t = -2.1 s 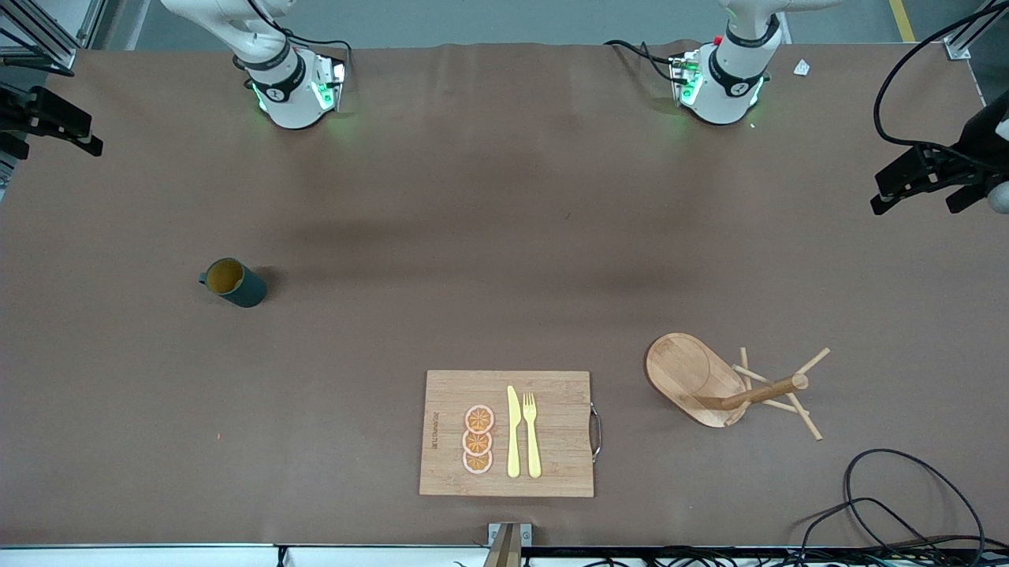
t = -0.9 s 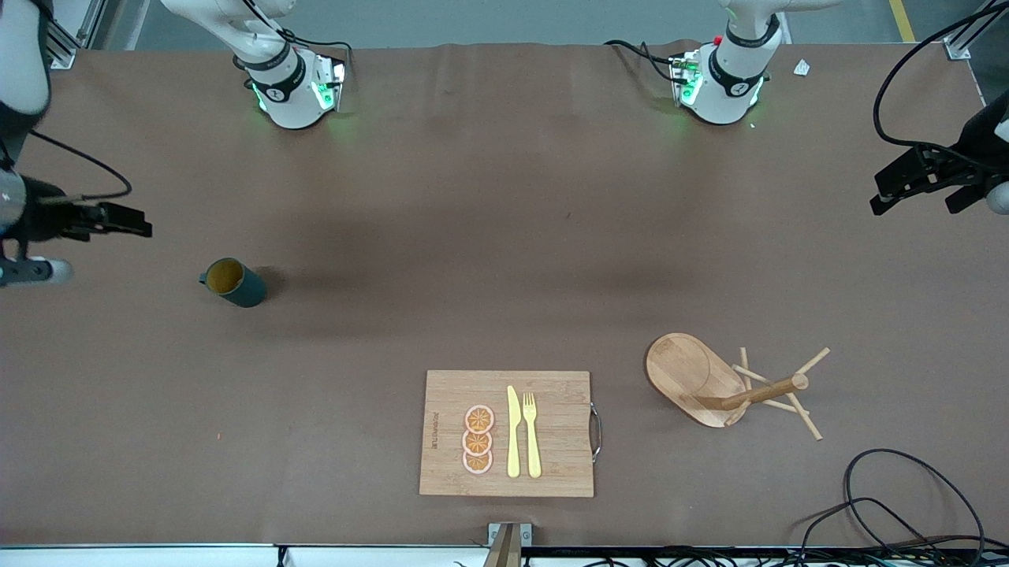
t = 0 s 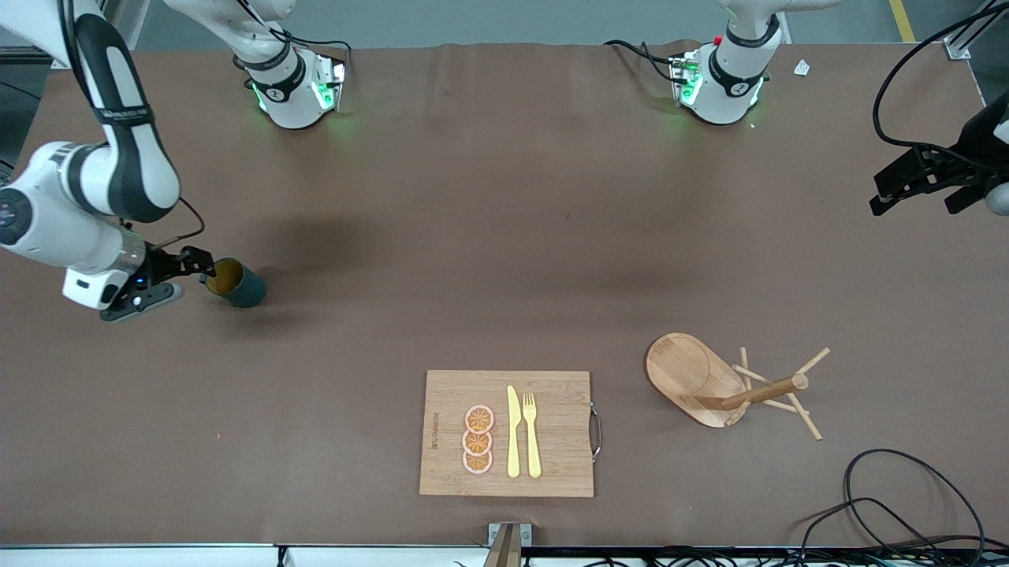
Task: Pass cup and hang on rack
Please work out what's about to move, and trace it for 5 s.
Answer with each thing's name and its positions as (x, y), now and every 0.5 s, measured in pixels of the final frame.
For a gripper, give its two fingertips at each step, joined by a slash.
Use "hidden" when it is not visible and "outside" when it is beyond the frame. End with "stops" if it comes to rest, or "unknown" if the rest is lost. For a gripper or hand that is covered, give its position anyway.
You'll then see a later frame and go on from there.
dark teal mug: (235, 282) (240, 280) (271, 274) (347, 262) (423, 250) (483, 252) (516, 263) (524, 263) stops
robot's left gripper: (877, 210)/(946, 208) (886, 211)/(955, 208) (886, 211)/(955, 208) (885, 211)/(954, 208) (885, 212)/(954, 209) (885, 212)/(954, 209) (884, 212)/(952, 208) (894, 212)/(962, 207) (891, 213)/(959, 208) (858, 213)/(927, 212) (789, 212)/(851, 200)
robot's right gripper: (167, 290)/(209, 273) (201, 284)/(233, 269) (225, 281)/(226, 280) (262, 276)/(264, 276) (388, 247)/(390, 246) (476, 252)/(478, 252) (499, 262)/(500, 262) (504, 261)/(506, 261) (513, 251)/(515, 252) (506, 251)/(514, 252) (477, 244)/(516, 248)

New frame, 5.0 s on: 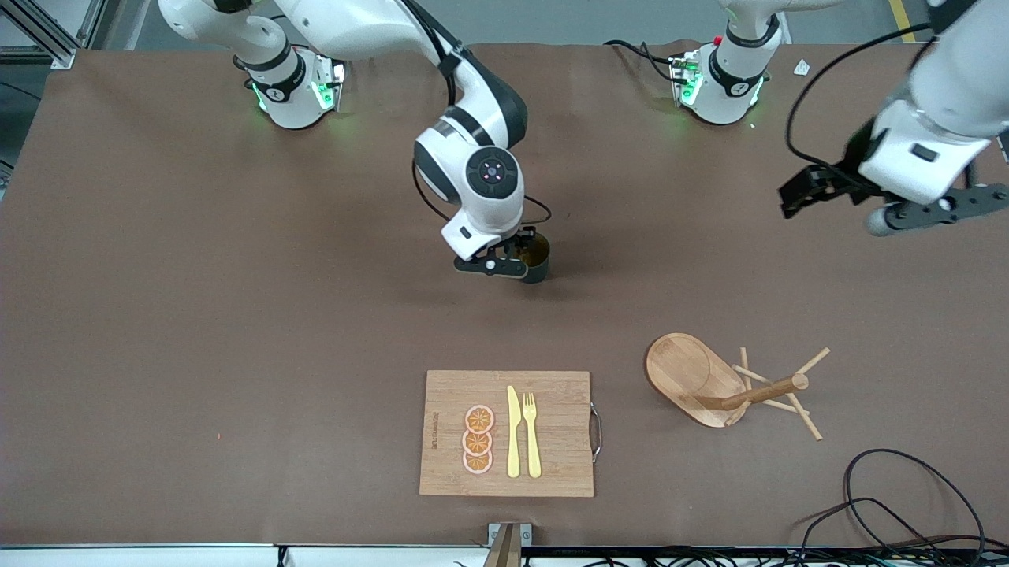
dark teal mug: (528, 257) (528, 257) (528, 257) (528, 257) (528, 257) (528, 257) (528, 258) (528, 263) (542, 284) (556, 306) (616, 323)
robot's left gripper: (786, 212)/(848, 199) (675, 194)/(727, 164) (580, 201)/(619, 163) (511, 220)/(540, 186) (490, 240)/(518, 211) (500, 261)/(525, 233) (506, 260)/(522, 242) (508, 260)/(513, 254) (506, 277)/(511, 269) (527, 289)/(532, 279) (589, 313)/(594, 303)
robot's right gripper: (476, 244)/(516, 247) (385, 248)/(435, 250) (244, 255)/(298, 253) (120, 225)/(176, 227) (61, 215)/(120, 222) (57, 204)/(118, 210) (68, 203)/(129, 207) (67, 193)/(130, 196) (54, 167)/(118, 170) (44, 158)/(109, 161) (33, 158)/(100, 160)

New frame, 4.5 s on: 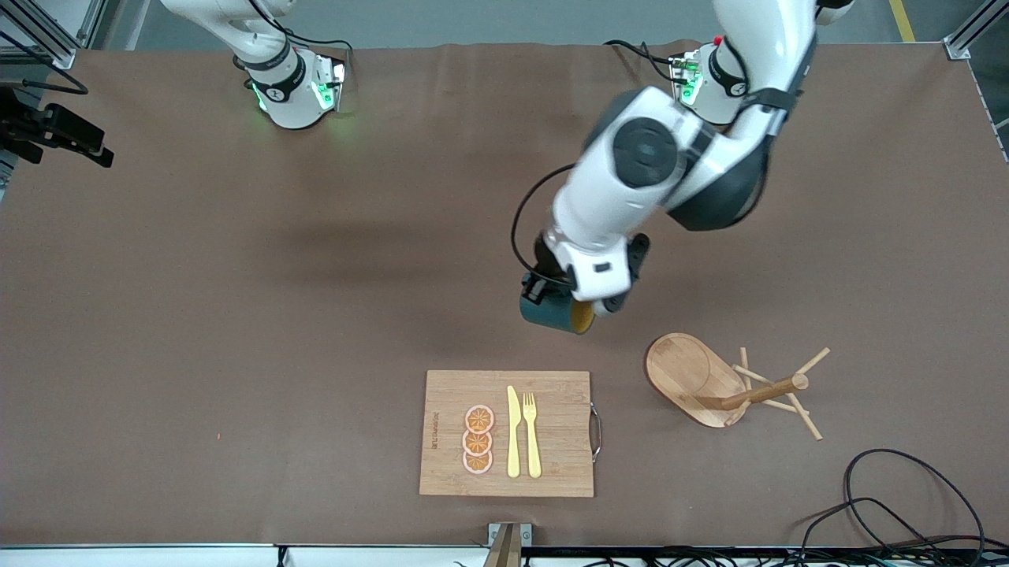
dark teal mug: (557, 307) (621, 325) (686, 342) (709, 353) (723, 362) (734, 371) stops
robot's left gripper: (529, 290)/(535, 280) (596, 314)/(601, 304) (693, 324)/(695, 314) (720, 339)/(721, 330) (739, 349)/(739, 340) (745, 350)/(744, 342) (762, 363)/(758, 332) (803, 317)/(816, 284) (797, 256)/(849, 245) (826, 257)/(889, 255) (823, 232)/(889, 228)
robot's right gripper: (43, 157)/(109, 161) (31, 158)/(98, 159) (25, 154)/(93, 156) stops

